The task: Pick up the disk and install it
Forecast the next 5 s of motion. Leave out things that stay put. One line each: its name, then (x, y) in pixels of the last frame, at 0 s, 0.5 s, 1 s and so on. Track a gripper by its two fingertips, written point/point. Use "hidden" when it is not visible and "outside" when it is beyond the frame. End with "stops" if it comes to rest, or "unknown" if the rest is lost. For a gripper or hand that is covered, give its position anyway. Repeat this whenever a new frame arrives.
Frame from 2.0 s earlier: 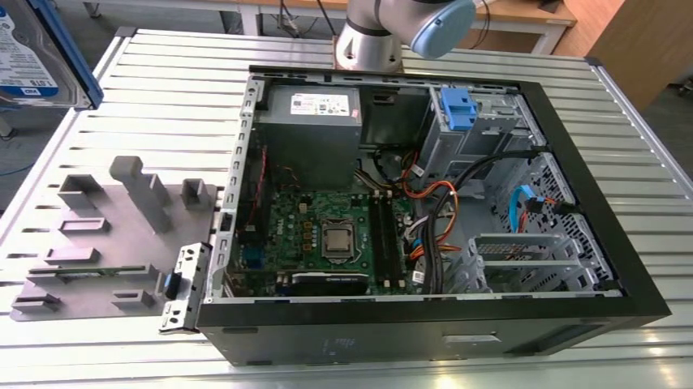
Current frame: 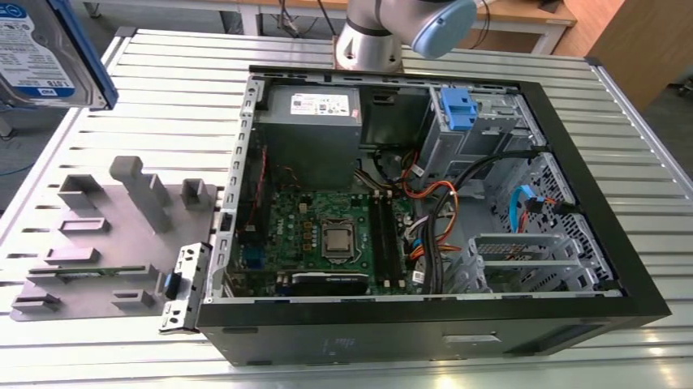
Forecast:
hard disk in blue caddy: (31, 43) (40, 43) (49, 44) (58, 44) (67, 44) (76, 45) (84, 45) (92, 45) (101, 45) (108, 46) (114, 46)

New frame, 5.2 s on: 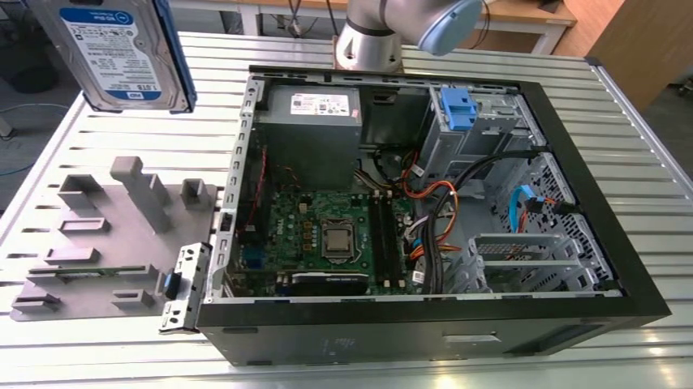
hard disk in blue caddy: (117, 46) (125, 47) (134, 48) (143, 49) (154, 49) (165, 50) (175, 50) (186, 51) (197, 52) (208, 52) (219, 53)
black robot gripper: (87, 2)/(93, 0) (97, 4)/(103, 0) (107, 5)/(113, 0) (118, 5)/(123, 1) (131, 6)/(136, 2) (143, 8)/(148, 3) (156, 9)/(161, 4) (169, 10)/(173, 4) (182, 11)/(186, 5) (194, 12)/(198, 6) (208, 13)/(211, 7)

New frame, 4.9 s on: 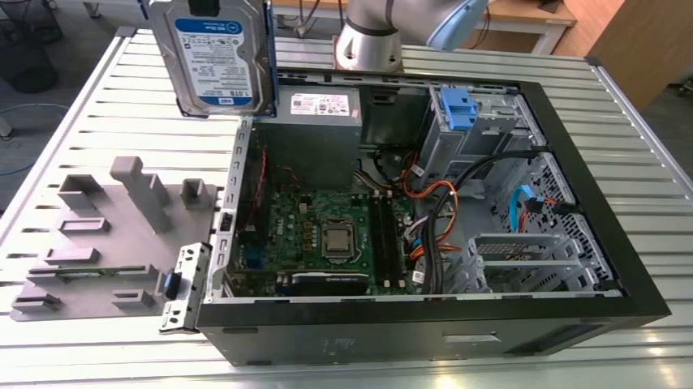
hard disk in blue caddy: (217, 53) (230, 53) (244, 54) (259, 55) (275, 56) (291, 56) (307, 57) (324, 58) (339, 58) (353, 59) (367, 60)
black robot gripper: (205, 13)/(208, 6) (219, 15)/(223, 8) (236, 16)/(239, 10) (253, 18)/(256, 12) (272, 20)/(274, 13) (291, 21)/(292, 15) (309, 22)/(309, 16) (327, 24)/(327, 17) (344, 26)/(343, 19) (361, 27)/(360, 21) (376, 28)/(374, 22)

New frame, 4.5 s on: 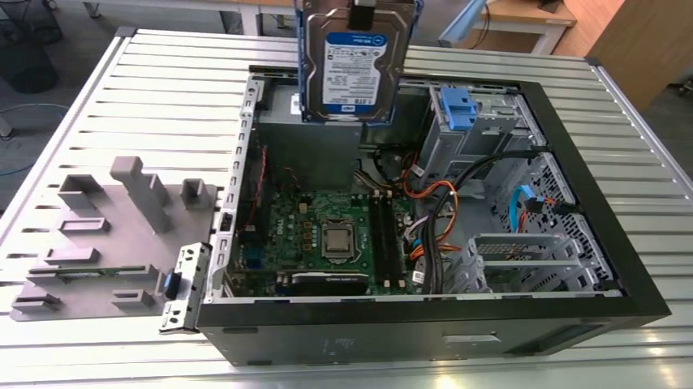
hard disk in blue caddy: (353, 59) (367, 60) (380, 61) (392, 62) (402, 63) (404, 63) (408, 63) stops
black robot gripper: (361, 27)/(360, 21) (376, 28)/(374, 22) (391, 30)/(388, 23) (403, 31)/(401, 25) (414, 32)/(412, 26) (416, 33)/(413, 26) (420, 33)/(418, 27) (421, 33)/(419, 27) (422, 34)/(419, 27) stops

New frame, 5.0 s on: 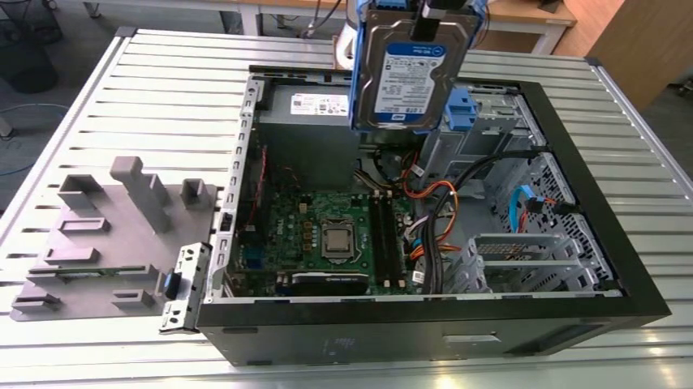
hard disk in blue caddy: (410, 67) (411, 70) (413, 73) (413, 77) (414, 80) (415, 84) (417, 89) (418, 94) (419, 100) (421, 105) (423, 111)
black robot gripper: (423, 39)/(421, 31) (424, 43)/(422, 35) (426, 46)/(423, 39) (426, 50)/(424, 42) (428, 53)/(425, 46) (429, 57)/(426, 49) (431, 63)/(427, 54) (433, 68)/(429, 59) (435, 74)/(431, 65) (436, 80)/(433, 71) (438, 86)/(435, 77)

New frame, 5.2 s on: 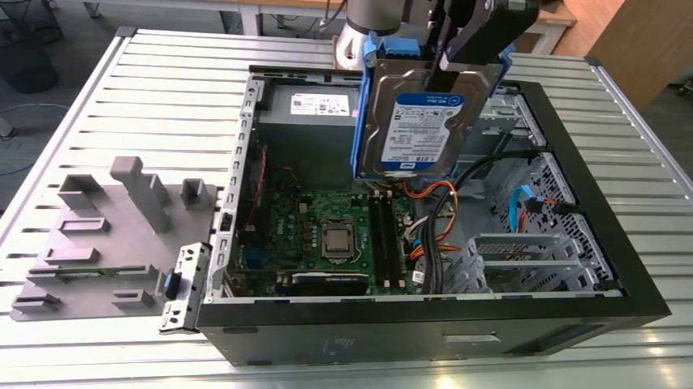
hard disk in blue caddy: (423, 113) (425, 121) (427, 129) (429, 137) (431, 148) (434, 158) (436, 169) (439, 178) (440, 185) (442, 190) (442, 190)
black robot gripper: (439, 89)/(435, 80) (441, 96)/(438, 87) (444, 105)/(440, 95) (447, 115)/(443, 105) (451, 126)/(446, 116) (454, 138)/(450, 127) (458, 150)/(454, 139) (461, 161)/(457, 149) (464, 169)/(459, 157) (466, 175)/(461, 163) (466, 175)/(461, 163)

